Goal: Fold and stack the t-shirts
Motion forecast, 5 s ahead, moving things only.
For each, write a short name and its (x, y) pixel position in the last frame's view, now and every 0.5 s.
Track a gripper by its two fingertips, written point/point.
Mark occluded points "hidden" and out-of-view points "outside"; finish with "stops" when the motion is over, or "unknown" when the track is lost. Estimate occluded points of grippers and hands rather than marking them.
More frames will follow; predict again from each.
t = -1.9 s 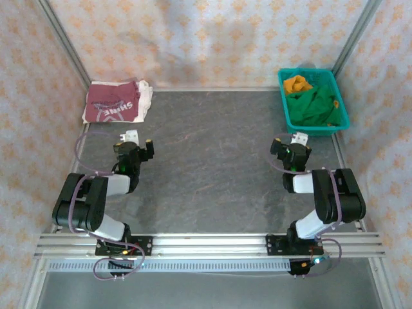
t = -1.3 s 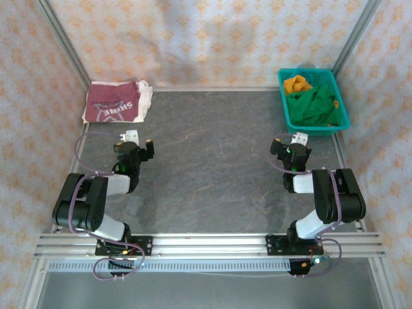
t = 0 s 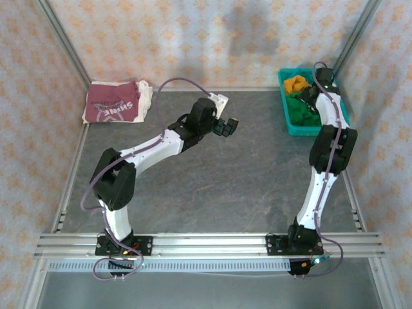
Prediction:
green t-shirt: (313, 107) (312, 106) (277, 118) (243, 131) (216, 140) (216, 140) (216, 140) (210, 141) (205, 141) stops
robot's left gripper: (213, 109)/(234, 119) (201, 106)/(223, 116) (167, 96)/(193, 104) (154, 134)/(178, 138) (169, 151)/(187, 156) (194, 152)/(207, 157) (195, 151)/(196, 151) (163, 135)/(163, 135) (158, 152)/(158, 152) (155, 151)/(155, 151) (142, 138)/(142, 138)
robot's right gripper: (305, 99)/(317, 108) (309, 95)/(309, 95) (276, 53)/(276, 53) (189, 100)/(202, 100) (235, 120)/(251, 124) (259, 152)/(272, 159) (260, 153)/(263, 155) (267, 141)/(267, 141) (243, 151)/(253, 154) (246, 151)/(246, 151) (263, 126)/(263, 126)

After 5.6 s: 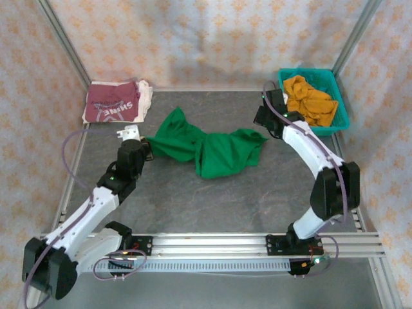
green t-shirt: (205, 145) (200, 151) (202, 150) (202, 149) (203, 148) (189, 144) (210, 143) (207, 145) (220, 124) (253, 166) (229, 148)
robot's left gripper: (140, 139)/(140, 139) (148, 152)/(148, 152) (148, 153)/(148, 153) (148, 153)/(148, 153) (140, 143)/(140, 143) (115, 110)/(115, 110) (72, 111)/(72, 111) (90, 109)/(90, 109) (119, 103)/(119, 103) (118, 112)/(118, 112) (142, 122)/(142, 122)
robot's right gripper: (266, 117)/(266, 117) (226, 141)/(232, 141) (181, 188)/(189, 182) (182, 181)/(188, 177) (204, 146)/(204, 146) (251, 104)/(251, 104) (331, 88)/(331, 88) (311, 71)/(311, 71) (318, 74)/(318, 74) (373, 58)/(373, 58) (261, 40)/(270, 41)

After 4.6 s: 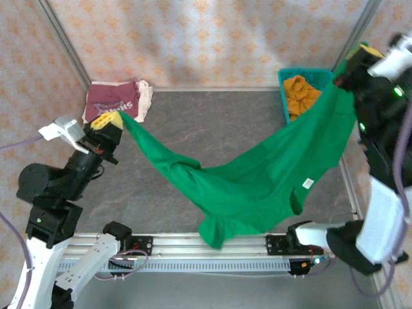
green t-shirt: (257, 174) (225, 144) (210, 138) (210, 138) (210, 138) (205, 133) (187, 138) (195, 136) (205, 137) (211, 148) (206, 161)
robot's left gripper: (118, 111)/(118, 111) (139, 127)/(139, 127) (130, 136)/(130, 136) (124, 141)/(124, 141) (120, 144)/(120, 144) (112, 133)/(112, 133) (97, 118)/(97, 118) (94, 105)/(94, 105) (65, 113)/(65, 113) (108, 73)/(108, 73) (129, 92)/(140, 91)
robot's right gripper: (358, 47)/(358, 47) (252, 45)/(267, 46) (217, 122)/(234, 116) (192, 208)/(200, 194) (189, 197)/(189, 197) (215, 152)/(215, 152) (257, 112)/(257, 112) (300, 90)/(300, 90) (352, 93)/(352, 93) (303, 30)/(303, 30) (242, 65)/(259, 65)

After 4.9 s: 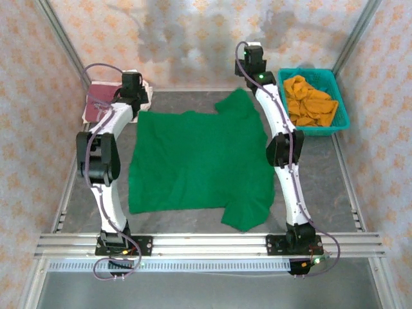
green t-shirt: (206, 162) (204, 159) (204, 159) (205, 158) (213, 146) stops
robot's left gripper: (130, 92)/(139, 91) (131, 93)/(142, 91) (153, 125)/(159, 124) (161, 128)/(167, 126) (174, 113)/(179, 111) (152, 117)/(161, 114) (134, 173)/(144, 168) (136, 184)/(146, 179) (140, 185)/(142, 184) (141, 178)/(141, 178) (136, 175)/(136, 175)
robot's right gripper: (241, 62)/(257, 62) (257, 73)/(267, 74) (245, 123)/(245, 123) (249, 124)/(249, 124) (261, 115)/(261, 115) (250, 118)/(258, 120) (241, 171)/(251, 170) (245, 175)/(256, 174) (242, 175)/(253, 174) (227, 201)/(239, 194) (224, 208)/(236, 198)

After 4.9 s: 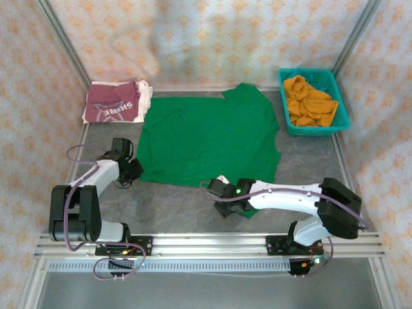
robot's right gripper: (224, 207)/(236, 197) (226, 208)/(237, 199) (248, 205)/(261, 207) (243, 208)/(254, 212) (243, 213)/(255, 217) (241, 210)/(251, 213) (242, 214)/(248, 216) (259, 201)/(259, 201) (269, 193)/(269, 193) (279, 179)/(279, 179) (275, 166)/(275, 166)

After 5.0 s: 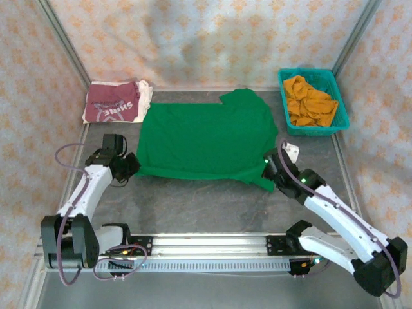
robot's left gripper: (135, 169)/(135, 169) (136, 157)/(136, 157) (135, 151)/(135, 151) (131, 170)/(131, 170) (134, 173)/(134, 173) (135, 159)/(135, 159) (137, 155)/(137, 155) (133, 140)/(139, 138) (136, 149)/(143, 147) (146, 163)/(152, 161) (145, 168)/(150, 166)
robot's right gripper: (276, 166)/(276, 166) (270, 156)/(270, 156) (270, 141)/(270, 141) (285, 155)/(286, 155) (274, 163)/(274, 163) (270, 151)/(270, 151) (266, 140)/(266, 140) (261, 118)/(271, 120) (254, 131)/(262, 133) (255, 151)/(259, 153) (263, 158)/(266, 160)

